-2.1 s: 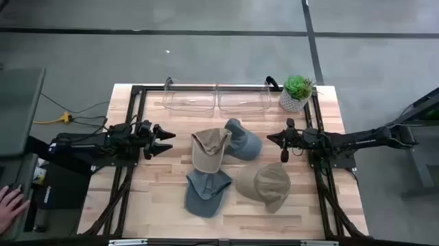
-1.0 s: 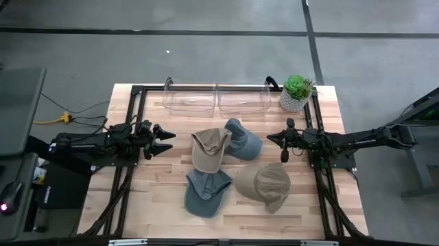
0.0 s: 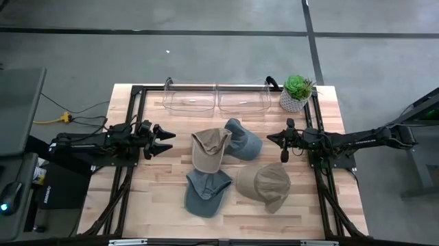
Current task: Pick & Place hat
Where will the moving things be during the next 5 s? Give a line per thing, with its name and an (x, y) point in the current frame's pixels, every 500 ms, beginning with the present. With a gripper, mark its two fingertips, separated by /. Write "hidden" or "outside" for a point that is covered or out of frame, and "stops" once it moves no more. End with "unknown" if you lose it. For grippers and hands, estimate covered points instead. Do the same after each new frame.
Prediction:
robot's left gripper: (175, 137)/(173, 147) (175, 137)/(173, 147) (175, 137)/(173, 147) (175, 141)/(171, 144) (174, 147)/(171, 140) (175, 143)/(176, 132) (179, 145)/(183, 133) (189, 149)/(199, 139) (189, 144)/(200, 136) (188, 143)/(200, 135) (191, 145)/(203, 137)

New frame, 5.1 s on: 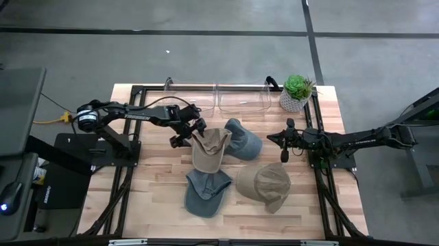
tan baseball cap: (210, 149) (210, 149) (211, 150) (212, 150) (214, 150) (213, 147) (211, 141) (209, 135) (205, 117) (192, 90) (185, 81)
robot's left gripper: (192, 145)/(204, 137) (195, 144)/(204, 139) (197, 143)/(201, 140) (199, 143)/(199, 143) (200, 143)/(200, 143) (200, 138)/(200, 138) (198, 133)/(198, 133) (195, 128)/(195, 128) (190, 112)/(190, 112) (177, 90)/(177, 90) (173, 87)/(173, 87)

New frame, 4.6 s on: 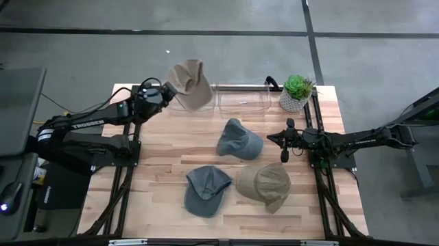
tan baseball cap: (189, 85) (185, 80) (186, 86) (187, 90) (187, 93) stops
robot's left gripper: (174, 88)/(174, 88) (173, 87)/(173, 87) (178, 93)/(178, 93) (180, 98)/(180, 98) (182, 101)/(182, 100) (182, 105)/(184, 99) (184, 107)/(188, 97) (195, 101)/(200, 94) (207, 116)/(212, 114) (208, 127)/(212, 127) (208, 128)/(211, 129)

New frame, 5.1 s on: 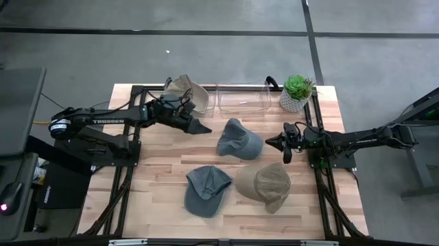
khaki baseball cap: (265, 185) (265, 185) (265, 185) (265, 185) (265, 185) (265, 185) (264, 185) (263, 182) (264, 177) (266, 161) (255, 151)
robot's left gripper: (208, 130)/(211, 131) (208, 136)/(210, 138) (207, 137)/(209, 140) (207, 140)/(208, 143) (206, 141)/(207, 144) (206, 140)/(207, 143) (206, 140)/(208, 142) (206, 140)/(208, 142) (206, 140)/(208, 142) (206, 137)/(209, 139) (211, 131)/(212, 133)
robot's right gripper: (265, 142)/(265, 142) (277, 143)/(279, 140) (291, 160)/(296, 159) (284, 169)/(289, 169) (281, 174)/(286, 174) (277, 175)/(281, 175) (278, 176)/(280, 175) (276, 173)/(276, 173) (276, 163)/(276, 163) (272, 152)/(272, 152) (257, 139)/(257, 139)

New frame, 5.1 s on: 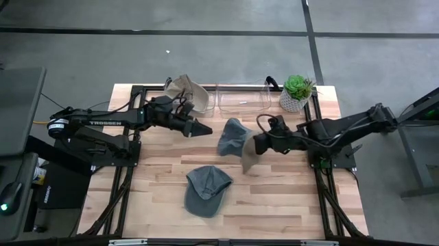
khaki baseball cap: (252, 150) (246, 137) (239, 126) (235, 115) (233, 107) (230, 109) (230, 110) (230, 110) (228, 110) stops
robot's left gripper: (212, 130)/(212, 132) (213, 125)/(214, 132) (212, 119)/(215, 131) (215, 116)/(221, 129) (226, 118)/(231, 131) (223, 108)/(230, 119) (224, 104)/(232, 114) (224, 105)/(232, 115) (221, 102)/(231, 111) (216, 99)/(226, 106) (222, 104)/(222, 104)
robot's right gripper: (254, 137)/(254, 137) (250, 122)/(250, 122) (247, 111)/(247, 111) (238, 105)/(238, 105) (238, 96)/(238, 96) (237, 96)/(237, 96) stops

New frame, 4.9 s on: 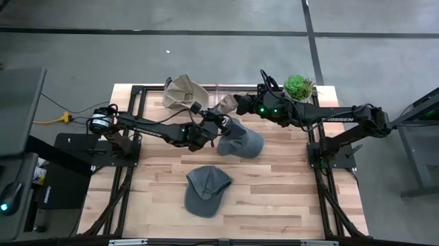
khaki baseball cap: (226, 108) (227, 109) (229, 110) (230, 111) (232, 112) (227, 114) (214, 106) (204, 95) (196, 86) (188, 76) (182, 73)
robot's left gripper: (221, 103)/(222, 104) (224, 104)/(224, 104) (223, 107)/(223, 107) (221, 111)/(221, 111) (219, 111)/(219, 111) (217, 109)/(217, 109) (207, 98)/(207, 98) (197, 81)/(197, 81) (193, 64)/(193, 64) (180, 69)/(180, 69) (173, 70)/(173, 70)
robot's right gripper: (235, 97)/(235, 97) (234, 98)/(234, 98) (233, 100)/(234, 100) (230, 103)/(232, 102) (235, 103)/(239, 100) (250, 100)/(254, 95) (255, 105)/(259, 101) (256, 113)/(260, 108) (257, 117)/(262, 112) stops

